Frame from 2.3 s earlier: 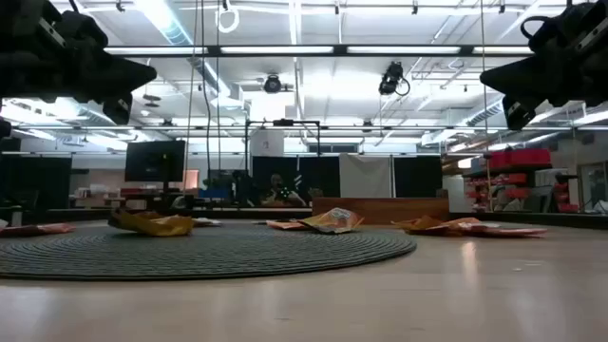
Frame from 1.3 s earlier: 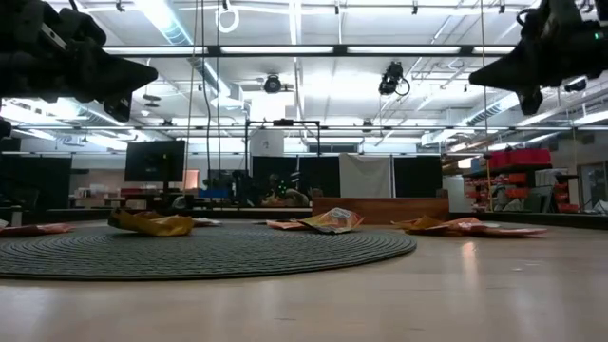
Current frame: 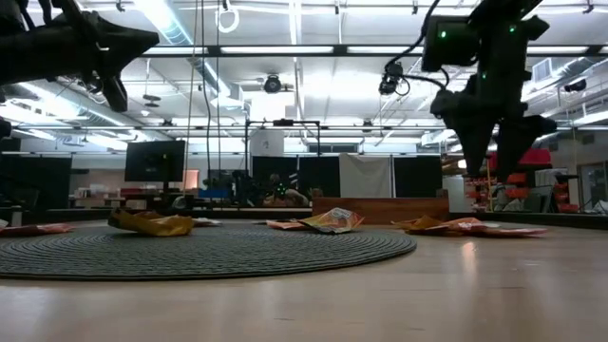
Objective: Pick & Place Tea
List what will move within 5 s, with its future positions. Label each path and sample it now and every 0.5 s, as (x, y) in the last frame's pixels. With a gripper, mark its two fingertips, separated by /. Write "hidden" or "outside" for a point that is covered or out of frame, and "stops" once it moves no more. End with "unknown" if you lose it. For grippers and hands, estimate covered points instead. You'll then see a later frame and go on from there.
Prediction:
white and orange tea bag: (467, 225) (471, 224) (476, 223) (463, 206) (390, 127) (338, 65) (317, 42) (303, 29) (291, 16) (290, 7) hidden
robot's left gripper: (161, 41)/(160, 38) (161, 41)/(160, 38) (161, 41)/(160, 38) (161, 41)/(160, 38) (160, 25)/(159, 21) (201, 4)/(200, 1) (249, 19)/outside (278, 29)/outside (282, 26)/(286, 7) (285, 11)/(285, 10) outside
robot's right gripper: (471, 178)/(500, 183) (482, 213)/(505, 214) (489, 232)/(510, 234) (488, 220)/(488, 220) (397, 116)/(397, 116) (347, 62)/(347, 62) (316, 34)/(316, 34) (308, 24)/(308, 24) (305, 21)/(305, 21) (310, 5)/(313, 8) outside

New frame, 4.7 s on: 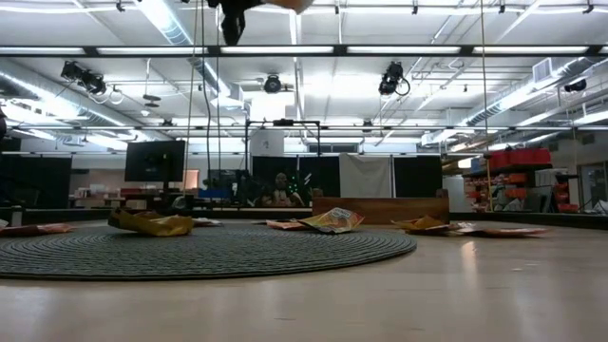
white and orange tea bag: (290, 3) hidden hidden hidden (341, 28) (345, 66) (339, 129) (336, 169) (336, 187) (339, 195) (340, 198)
robot's right gripper: outside outside outside outside outside (352, 56)/(352, 56) (342, 118)/(342, 118) (340, 162)/(340, 162) (336, 178)/(336, 178) (338, 180)/(339, 180) (342, 181)/(347, 181)

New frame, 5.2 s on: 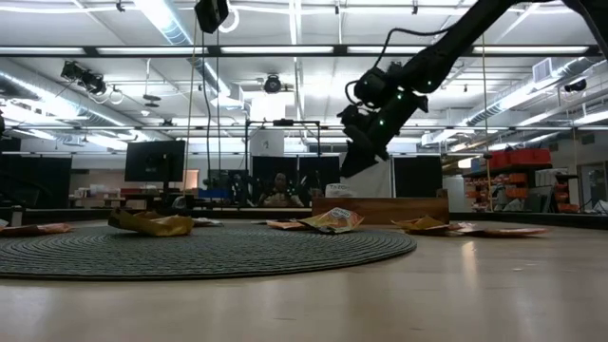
white and orange tea bag: (1, 225) (1, 225) (1, 225) (1, 225) (1, 225) (3, 226) hidden hidden (107, 37) (199, 26) (234, 13)
robot's left gripper: outside (136, 114)/(140, 105) (28, 154)/(48, 134) outside outside outside outside outside (124, 50)/(124, 50) (189, 56)/(189, 56) (234, 37)/(234, 37)
robot's right gripper: (340, 171)/(345, 173) (339, 87)/(342, 95) (333, 65)/(336, 76) (332, 60)/(335, 72) (331, 59)/(334, 71) (331, 59)/(334, 71) (331, 60)/(334, 71) (316, 23)/(319, 40) outside outside/(273, 11) outside/(264, 16)

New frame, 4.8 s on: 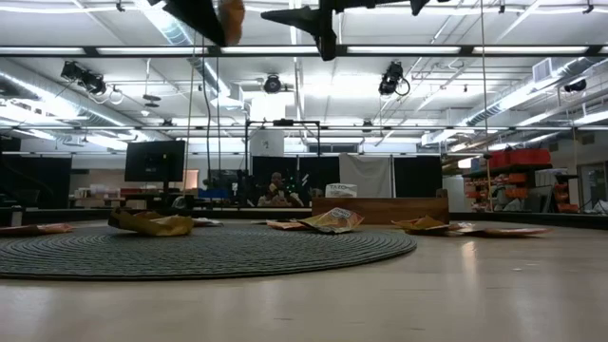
white and orange tea bag: (231, 19) (240, 4) (247, 17) (254, 36) (260, 40) (261, 40) (261, 42) (269, 47) hidden hidden hidden
robot's left gripper: (224, 44)/(224, 44) (238, 4)/(238, 4) (244, 24)/(245, 24) (245, 66)/(245, 66) (250, 63)/(250, 63) (251, 63)/(251, 63) (252, 63)/(252, 63) (251, 63)/(253, 62) (247, 33)/(250, 34) outside outside
robot's right gripper: outside/(264, 16) outside/(266, 9) outside/(266, 9) (268, 8)/(280, 34) (262, 7)/(274, 37) (257, 13)/(267, 41) (256, 22)/(264, 42) (263, 35)/(264, 35) outside outside outside

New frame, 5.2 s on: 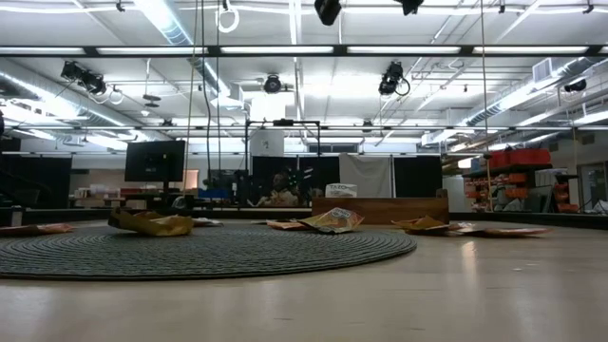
white and orange tea bag: hidden hidden hidden hidden hidden hidden hidden (271, 1) (272, 1) (287, 4) (316, 43)
robot's right gripper: outside outside outside outside outside outside outside outside outside outside (321, 30)/(321, 30)

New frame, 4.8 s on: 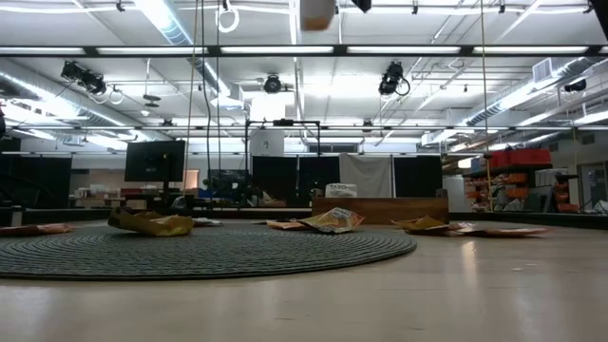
white and orange tea bag: (317, 11) (313, 89) (332, 142) (343, 165) (341, 186) (341, 197) stops
robot's left gripper: outside outside outside outside outside outside outside (228, 47)/(231, 38) (215, 135)/(219, 126) (181, 200)/(184, 194) (170, 227)/(176, 223)
robot's right gripper: outside (317, 76)/(317, 76) (333, 127)/(333, 127) (346, 153)/(346, 153) (343, 176)/(343, 176) (343, 183)/(344, 184) (336, 146)/(340, 152) (359, 69)/(362, 79) (346, 38)/(351, 52) (323, 30)/(328, 45) (318, 29)/(324, 45)

